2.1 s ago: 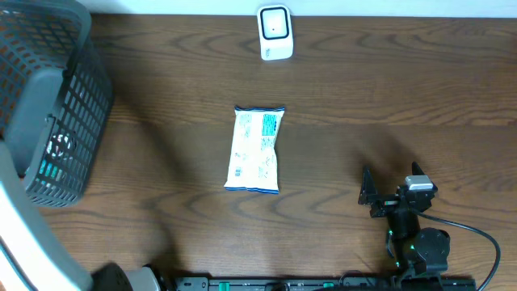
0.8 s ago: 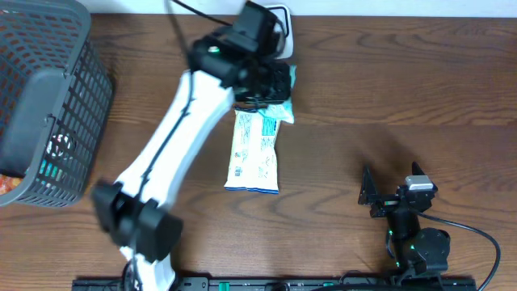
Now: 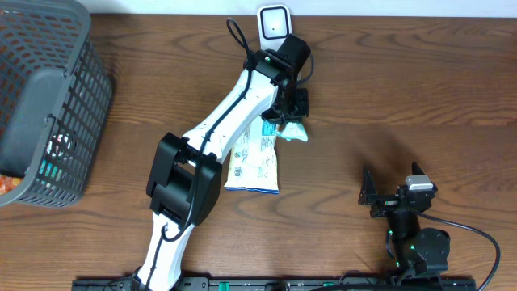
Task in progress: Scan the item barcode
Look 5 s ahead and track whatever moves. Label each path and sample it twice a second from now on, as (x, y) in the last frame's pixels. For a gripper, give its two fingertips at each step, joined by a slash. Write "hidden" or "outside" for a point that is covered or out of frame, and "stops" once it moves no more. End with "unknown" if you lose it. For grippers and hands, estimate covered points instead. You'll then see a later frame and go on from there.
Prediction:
long teal snack packet: (292, 120) (299, 126) (297, 132) (298, 141) stops
robot's left gripper: (294, 120)/(298, 120) (301, 125)/(305, 125) (296, 131)/(299, 131) (286, 133)/(309, 132) (258, 61)/(285, 56) (107, 23)/(142, 5) outside outside/(3, 111) (20, 160)/(39, 140) (38, 174)/(56, 157) (48, 177)/(58, 167)

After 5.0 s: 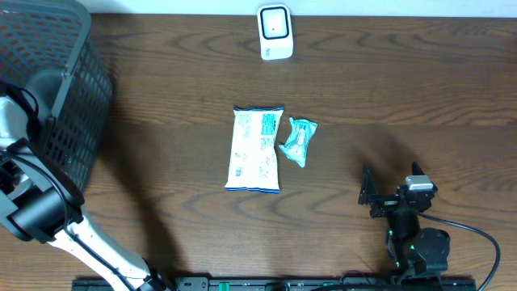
small teal tissue pack: hidden hidden (28, 135) (77, 84) (142, 50) (266, 84) (294, 101) (296, 104) stops
robot's left gripper: (48, 177)/(58, 167) (51, 173)/(52, 172) (10, 121)/(11, 119) outside (164, 51)/(165, 50) (273, 89)/(275, 88) (295, 100)/(297, 100) (286, 97)/(299, 99) (284, 82)/(303, 85) (213, 30)/(248, 33) (86, 48)/(131, 42)

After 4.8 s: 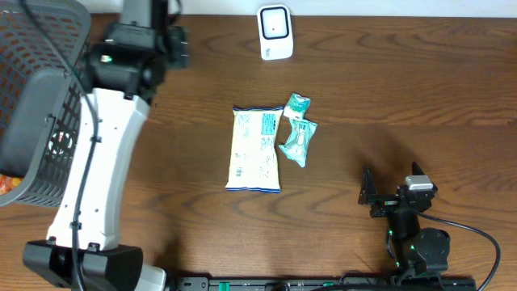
robot's left gripper: (124, 42)/(168, 42) (58, 57)/(104, 47) outside/(41, 74) outside outside/(2, 122) outside/(18, 149) outside/(17, 168) outside/(15, 169) (6, 191)/(20, 177) (13, 188)/(20, 180) (20, 187)/(22, 185)

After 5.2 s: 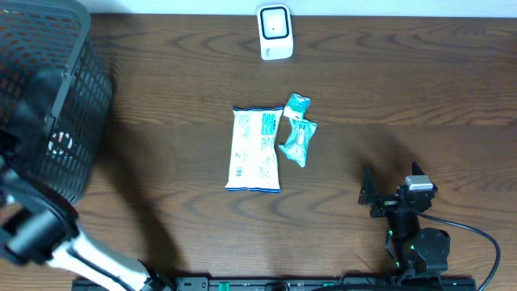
small orange pack: hidden hidden (128, 49) (185, 89) (219, 116) (221, 122) (222, 127) stops
robot's left gripper: (2, 173)/(3, 171) outside (145, 55)/(147, 54) (215, 94)/(217, 94) (217, 119)/(224, 119) (211, 119)/(227, 120) (193, 64)/(228, 63) (57, 38)/(103, 17) outside/(9, 60) outside/(18, 108) (11, 151)/(47, 126)

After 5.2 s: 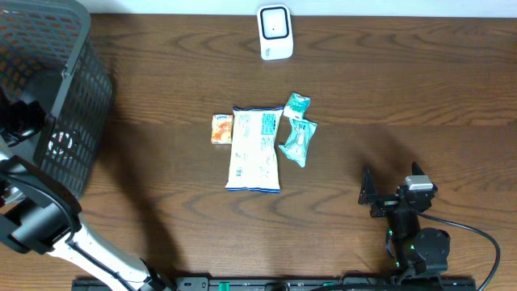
robot's left gripper: (13, 150)/(50, 129) (26, 145)/(63, 132) (39, 150)/(73, 139) (44, 145)/(78, 135) (30, 135)/(67, 125) (42, 145)/(78, 137) (51, 147)/(84, 143) (54, 150)/(84, 146) (54, 150)/(77, 146) (30, 133)/(55, 125) (3, 65)/(33, 53)

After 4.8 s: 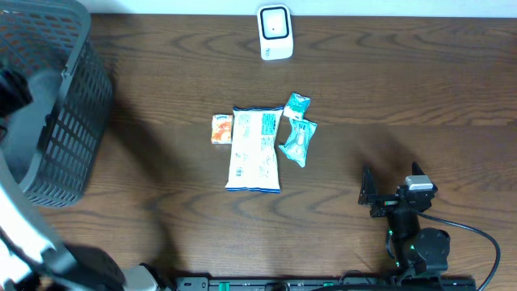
robot's left gripper: outside/(24, 77) (84, 44)/(115, 41) (182, 94)/(208, 96) (180, 122)/(206, 122) (174, 123)/(206, 123) (135, 127)/(184, 125) (120, 185)/(171, 181) (133, 214)/(175, 199) stops
robot's right gripper: (366, 166)/(409, 163) (366, 166)/(409, 163) (366, 166)/(409, 163) (366, 166)/(409, 163) (366, 166)/(409, 163) (366, 166)/(409, 163) (366, 166)/(409, 163) (366, 166)/(409, 163) (358, 167)/(389, 165) (345, 177)/(352, 178) (342, 179)/(348, 180)

